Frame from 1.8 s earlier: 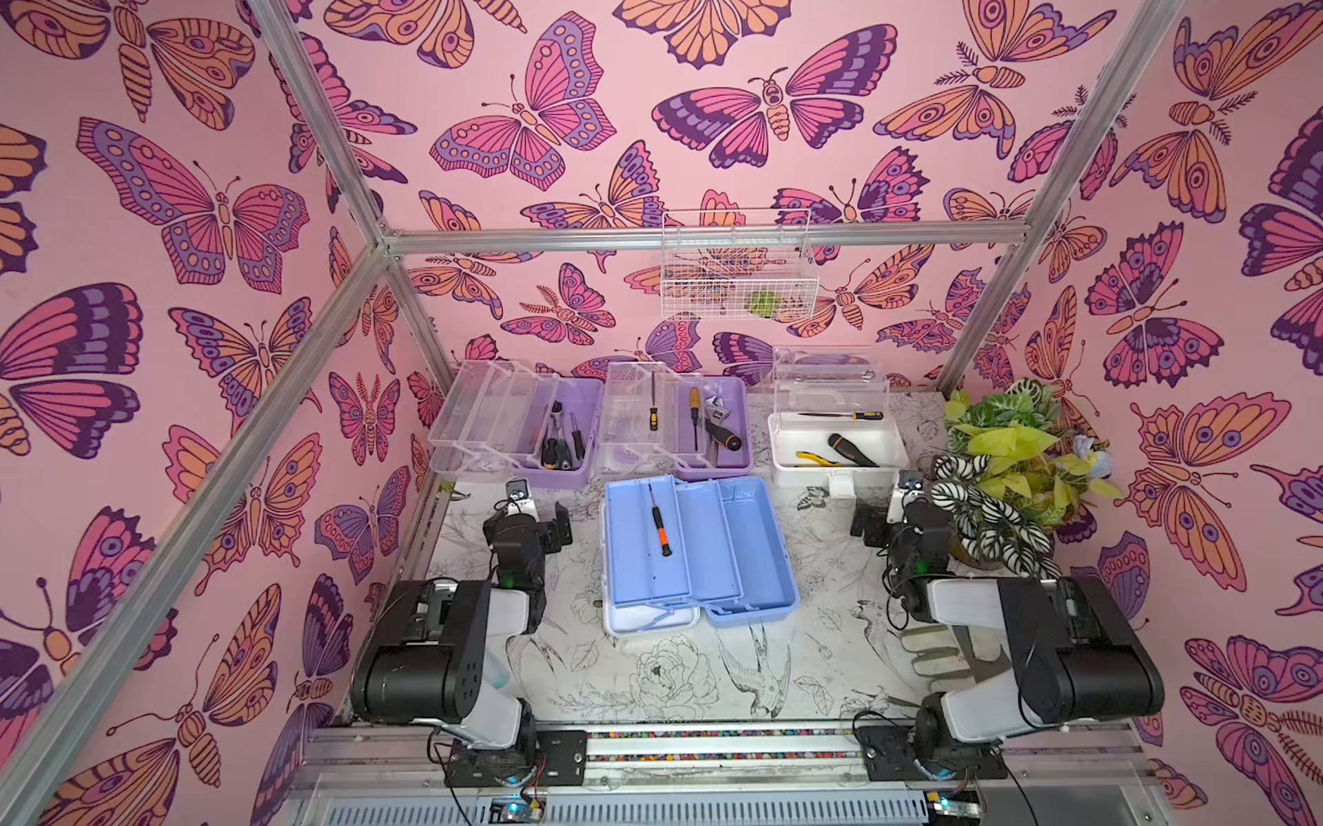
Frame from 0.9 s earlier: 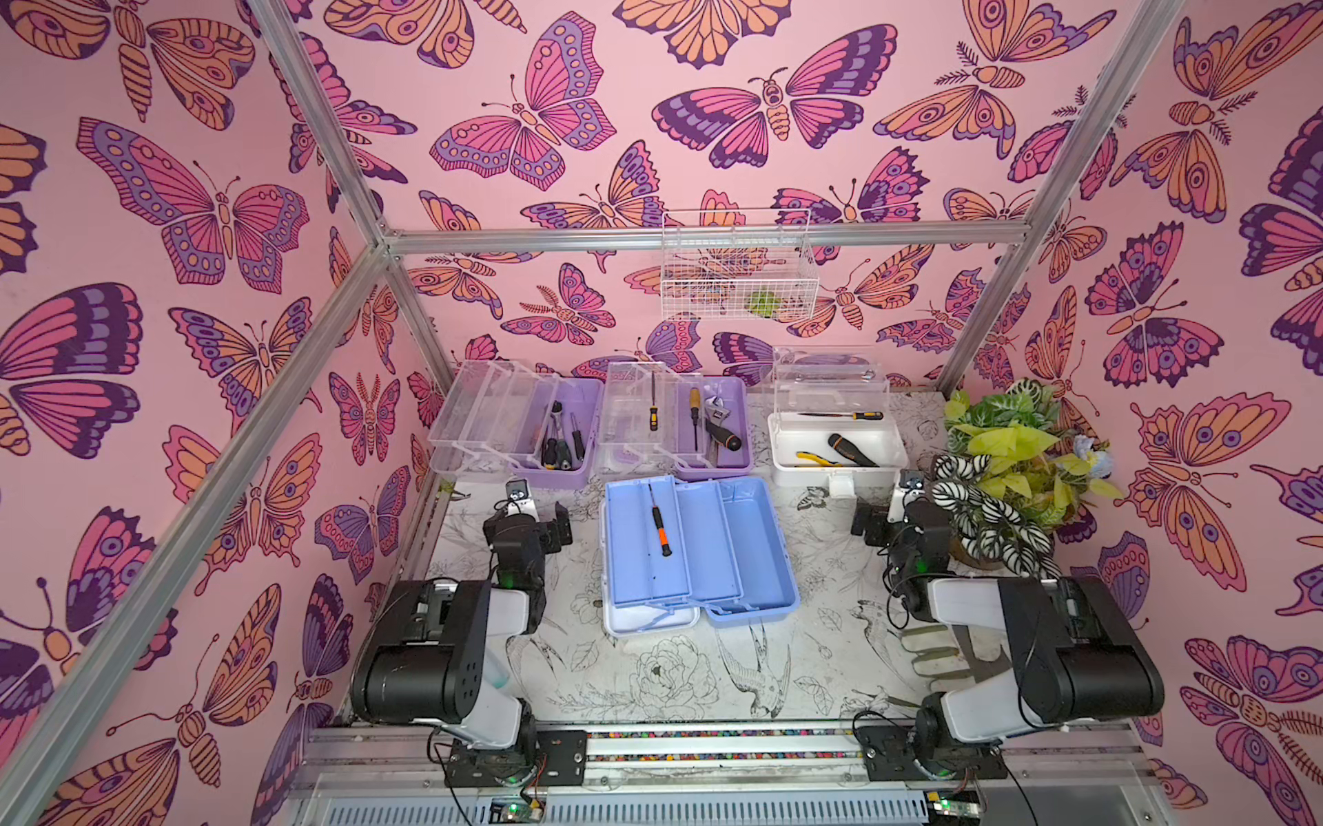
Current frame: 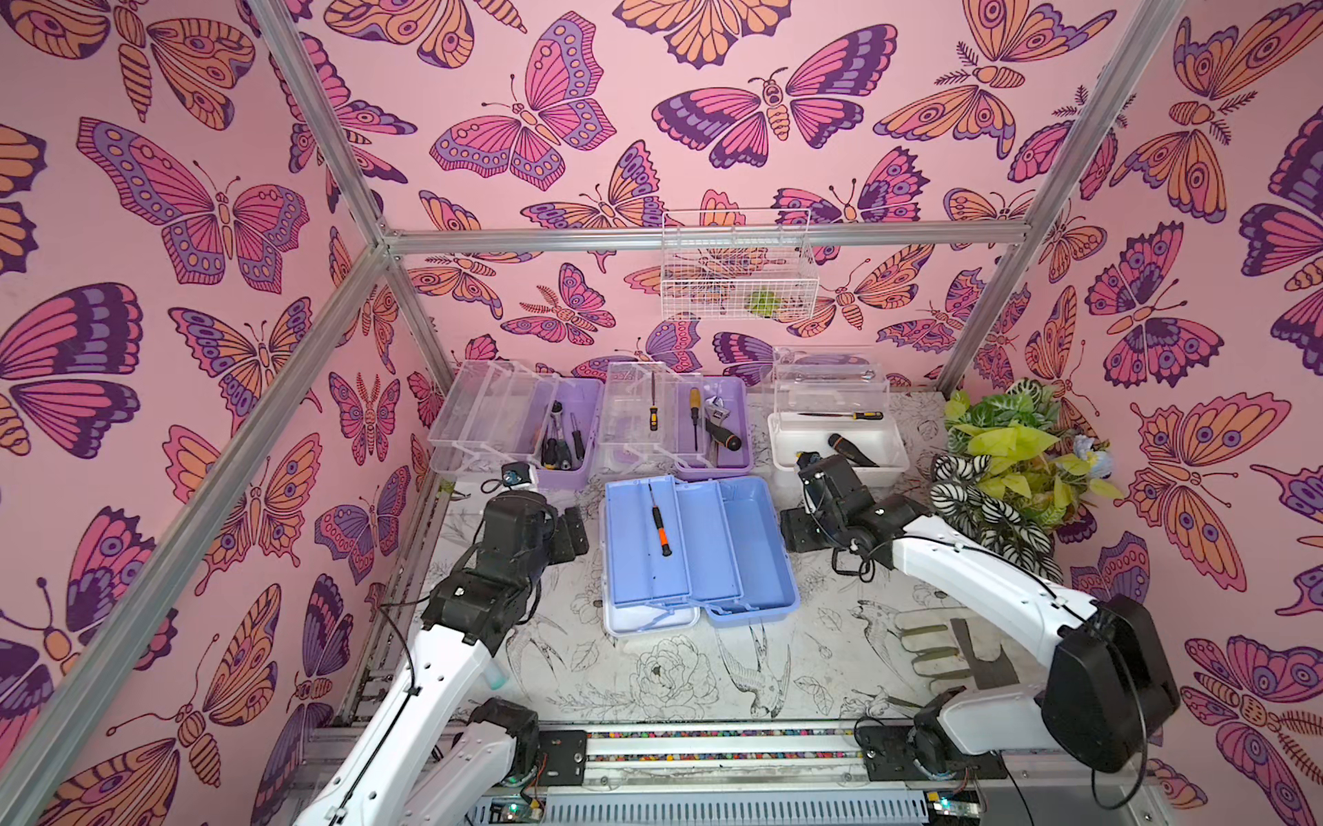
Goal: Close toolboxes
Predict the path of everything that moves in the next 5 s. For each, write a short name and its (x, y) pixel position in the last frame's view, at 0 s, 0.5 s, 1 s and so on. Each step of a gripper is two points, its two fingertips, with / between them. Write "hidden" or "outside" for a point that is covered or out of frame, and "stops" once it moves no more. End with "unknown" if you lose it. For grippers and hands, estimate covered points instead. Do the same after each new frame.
robot's left gripper: (528, 524)/(579, 514) (557, 586)/(589, 575) (576, 607)/(600, 596) (596, 602)/(610, 595) (612, 596)/(615, 595) (614, 588)/(616, 588) (608, 588)/(610, 588) (599, 583)/(601, 583) (593, 582)/(595, 582) (595, 562)/(598, 562) (611, 550)/(616, 551)
robot's right gripper: (783, 529)/(817, 524) (777, 549)/(795, 549) (780, 553)/(789, 553) (787, 562)/(791, 563) (796, 559)/(807, 559) (788, 540)/(793, 540) (787, 535)/(800, 535) (791, 551)/(803, 552) (779, 547)/(792, 548) (774, 549)/(778, 550) (767, 545)/(770, 546)

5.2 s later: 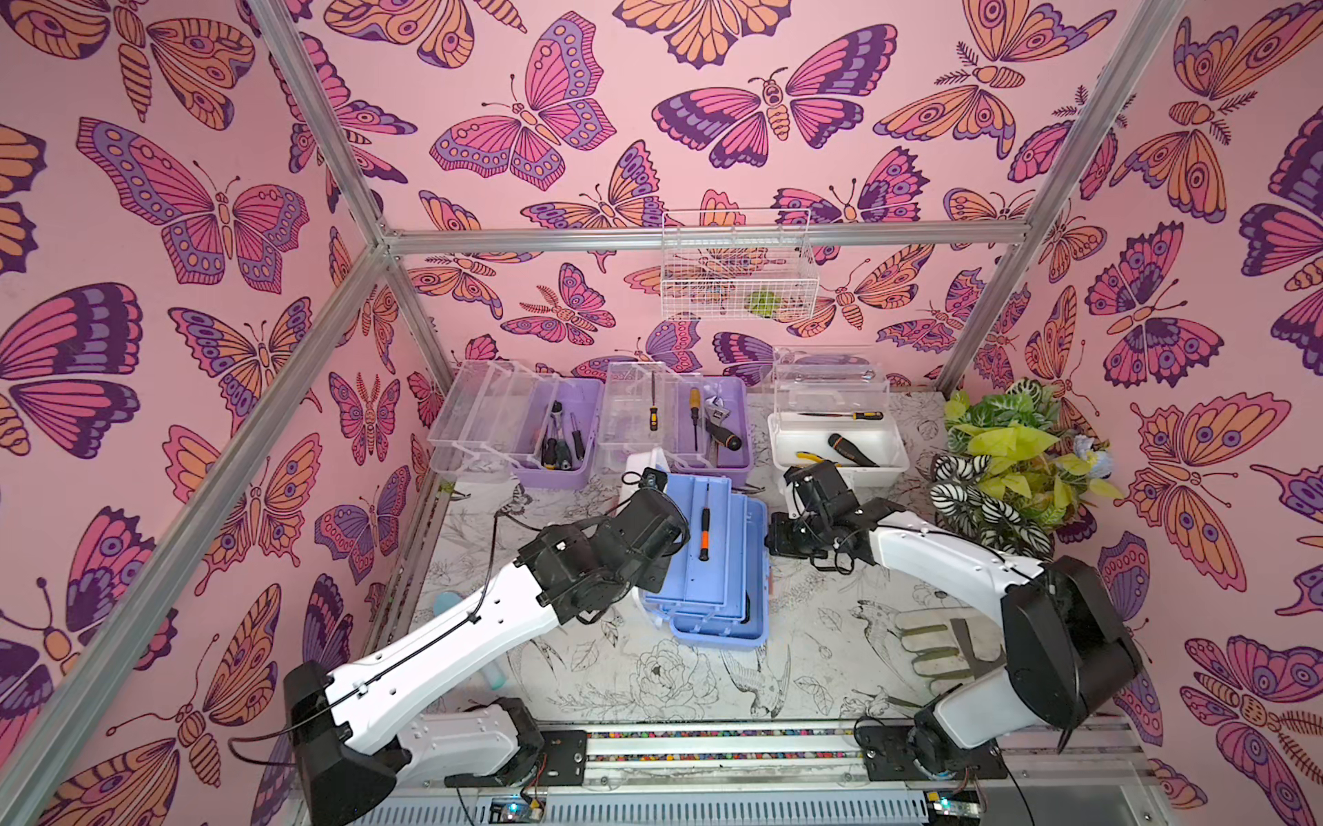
robot's left gripper: (639, 540)/(655, 546) (683, 540)/(703, 549) (718, 548)/(747, 563) (667, 532)/(705, 545) (669, 546)/(722, 561) (679, 546)/(730, 560) (665, 545)/(706, 548) (645, 543)/(682, 540) stops
robot's right gripper: (765, 543)/(767, 543) (764, 542)/(766, 542) (764, 542)/(766, 542) (763, 542)/(765, 543) (772, 546)/(777, 547) (796, 554)/(808, 556) (797, 561)/(810, 563) (770, 575)/(777, 577) (743, 571)/(749, 573) (736, 571)/(743, 574) (750, 575)/(751, 575)

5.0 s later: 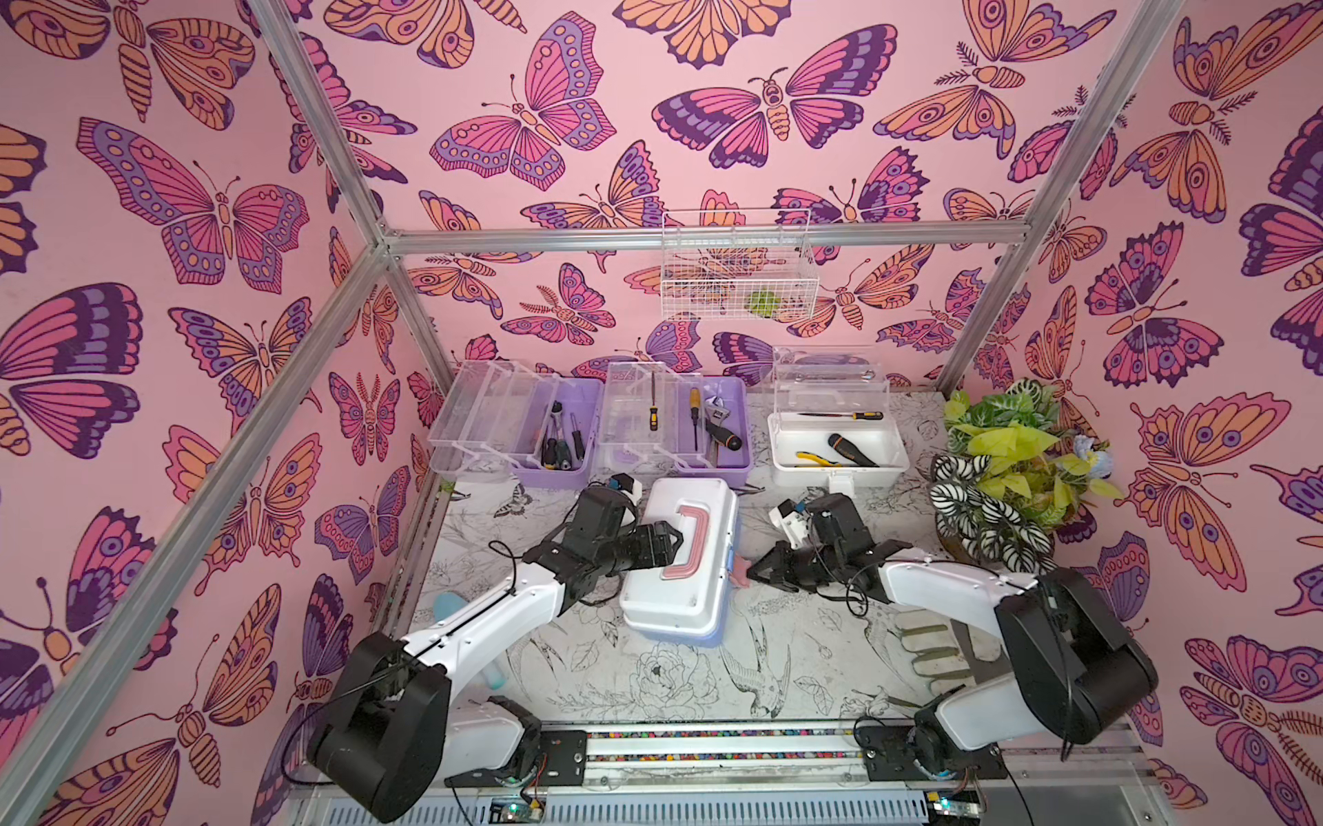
robot's right gripper: (748, 575)/(750, 575) (759, 577)/(763, 578) (740, 574)/(753, 578) (728, 573)/(740, 578) (739, 567)/(747, 570) (736, 571)/(749, 578) (727, 559)/(738, 567) (733, 551)/(743, 554) stops

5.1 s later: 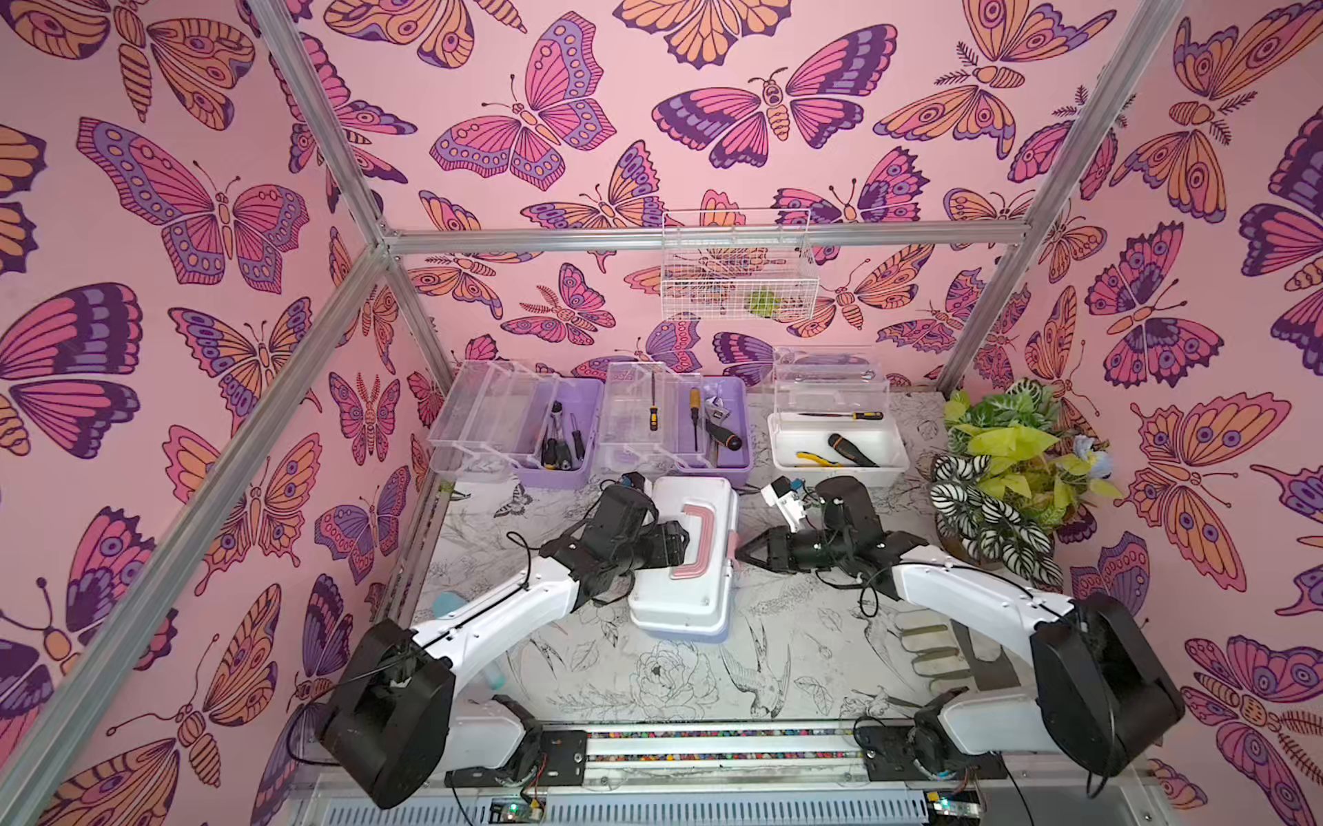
blue toolbox with white lid: (684, 558) (684, 560) (685, 560) (686, 563) (686, 564) (686, 564) (679, 561) (652, 553) (605, 537) (595, 539) (591, 541)
robot's left gripper: (649, 543)/(687, 539) (650, 543)/(688, 541) (651, 543)/(690, 542) (651, 545)/(695, 544) (652, 547)/(696, 547) (653, 547)/(696, 547) (648, 543)/(689, 542) (610, 535)/(651, 533) (566, 522)/(607, 519) (545, 521)/(597, 517) (549, 512)/(604, 507)
robot's right gripper: (737, 555)/(741, 556) (735, 557)/(742, 559) (735, 557)/(743, 559) (735, 556)/(742, 558) (734, 566)/(742, 569) (733, 567)/(740, 569) (722, 566)/(728, 569) (729, 527)/(739, 528) (788, 499)/(801, 501) (797, 453)/(812, 455) (764, 450)/(778, 450)

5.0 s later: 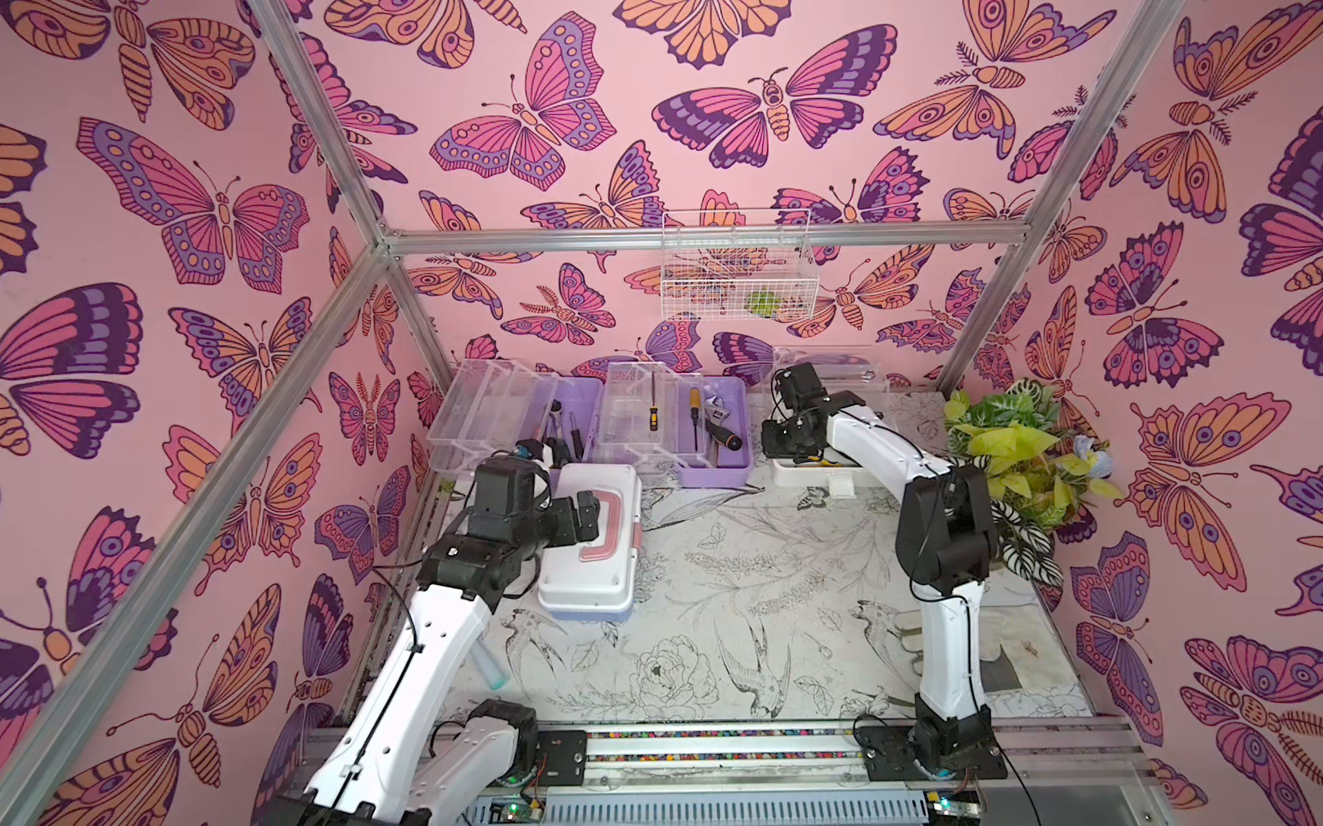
white toolbox with clear lid: (835, 423) (838, 431) (845, 460) (851, 512) (852, 533) (853, 534) (854, 535) (854, 535) (854, 541) (844, 558) (820, 591)
robot's left gripper: (544, 510)/(599, 504) (595, 527)/(649, 533) (618, 539)/(671, 550) (633, 537)/(686, 547) (645, 537)/(697, 546) (647, 534)/(699, 544) (645, 535)/(696, 545) (640, 540)/(691, 549) (639, 544)/(690, 552) (639, 545)/(690, 553) (615, 550)/(659, 550)
robot's right gripper: (764, 449)/(779, 450) (774, 461)/(777, 461) (793, 507)/(796, 507) (785, 569)/(788, 568) (792, 595)/(813, 593) (783, 509)/(800, 507) (775, 503)/(788, 500) (776, 481)/(791, 477) (772, 469)/(775, 468) (780, 502)/(782, 501) (731, 580)/(733, 578)

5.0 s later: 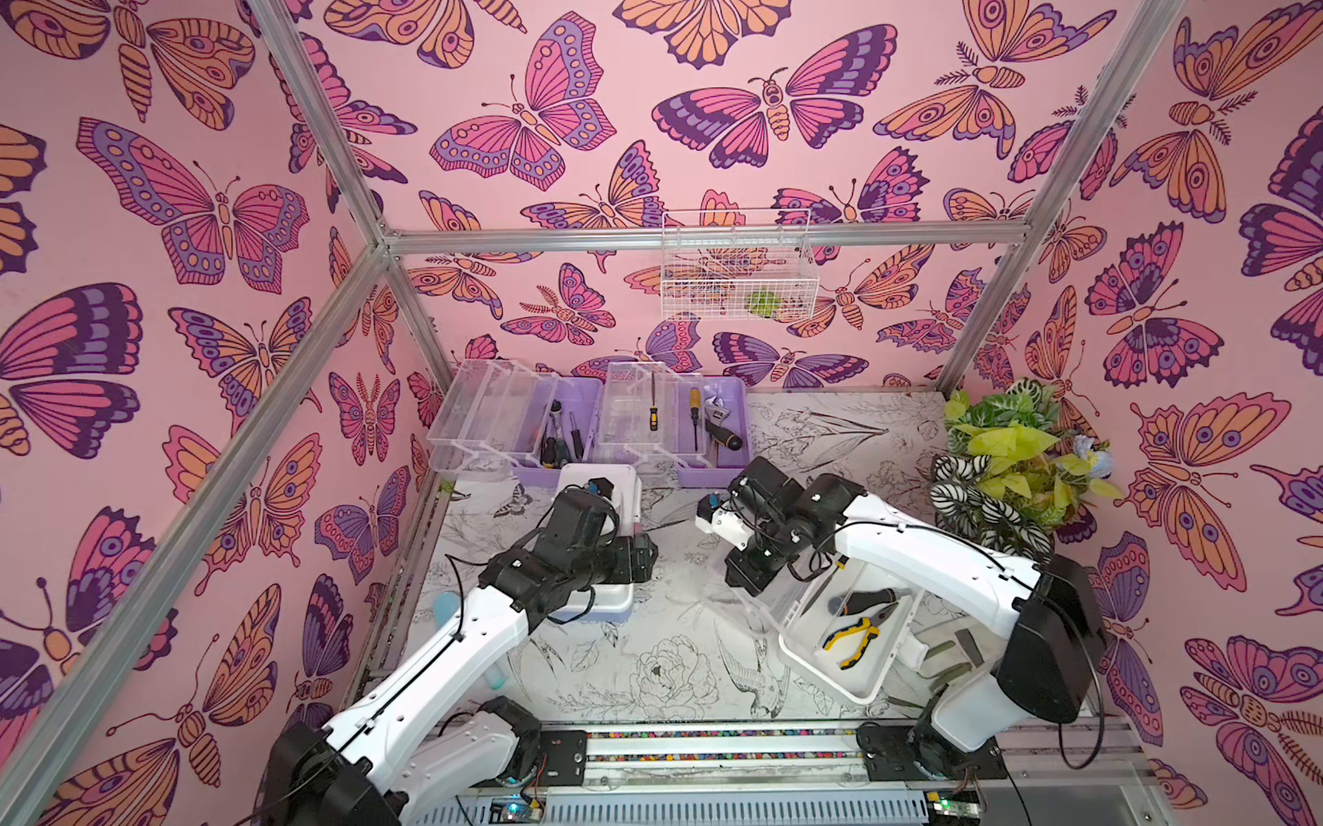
white toolbox with clear lid: (819, 593) (817, 593) (817, 593) (783, 584) (764, 576) (778, 577) (792, 578) (790, 578) (790, 578) (779, 591) (767, 591)
robot's left gripper: (614, 552)/(657, 551) (623, 548)/(664, 548) (637, 541)/(678, 543) (639, 544)/(679, 547) (644, 548)/(673, 549) (677, 561)/(697, 563) (668, 553)/(713, 557) (662, 578)/(688, 579) (684, 582)/(688, 581) (677, 570)/(679, 570) (667, 559)/(670, 559)
robot's right gripper: (727, 584)/(730, 581) (844, 542)/(876, 548) (882, 591)/(918, 608) (856, 568)/(875, 574) (822, 527)/(839, 532) (831, 536)/(848, 542) (837, 537)/(856, 544) (838, 536)/(857, 544) (841, 537)/(858, 543) (851, 539)/(864, 544) (846, 560)/(859, 564)

